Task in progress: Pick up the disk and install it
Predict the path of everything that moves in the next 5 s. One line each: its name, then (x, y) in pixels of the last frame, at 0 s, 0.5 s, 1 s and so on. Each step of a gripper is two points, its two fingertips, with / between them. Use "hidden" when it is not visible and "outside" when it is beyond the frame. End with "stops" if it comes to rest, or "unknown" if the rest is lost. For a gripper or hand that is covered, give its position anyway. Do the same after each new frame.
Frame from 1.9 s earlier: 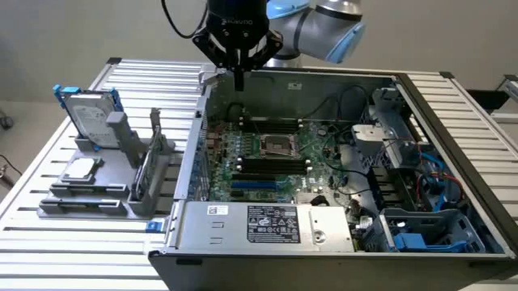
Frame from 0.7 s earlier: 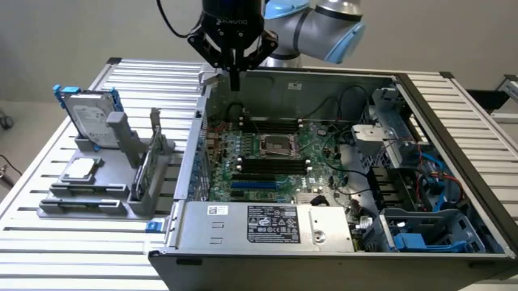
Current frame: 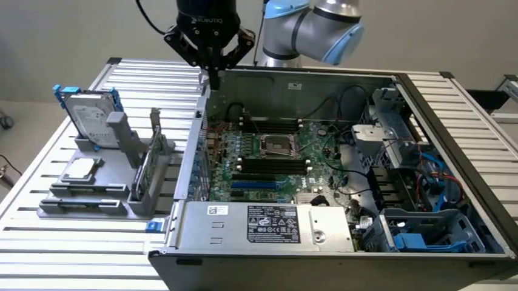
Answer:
gripper: (217, 89)/(217, 89) (202, 88)/(202, 88) (188, 87)/(188, 87) (175, 85)/(174, 85) (162, 83)/(161, 83) (149, 81)/(149, 81) (138, 78)/(137, 78) (125, 77)/(125, 77) (113, 75)/(113, 75) (102, 74)/(102, 74) (91, 74)/(91, 74)

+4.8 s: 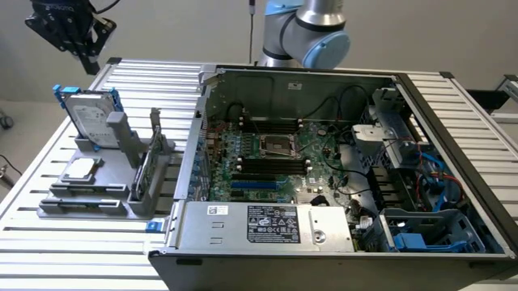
gripper: (96, 74)/(95, 74) (85, 74)/(85, 74) (75, 75)/(75, 75) (69, 74)/(68, 74) stops

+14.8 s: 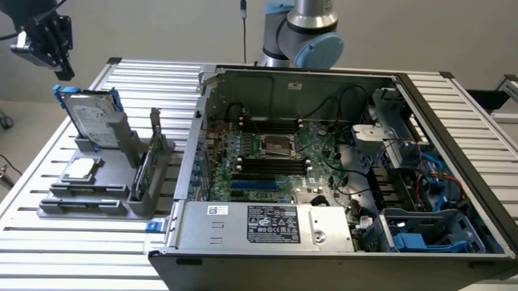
gripper: (70, 78)/(68, 81) (71, 76)/(65, 84) (72, 74)/(62, 87) (73, 76)/(61, 91) (75, 80)/(64, 96) (77, 84)/(66, 100) (79, 88)/(68, 103) (81, 91)/(70, 107) (83, 95)/(73, 110) (84, 96)/(74, 112) (85, 99)/(75, 115)

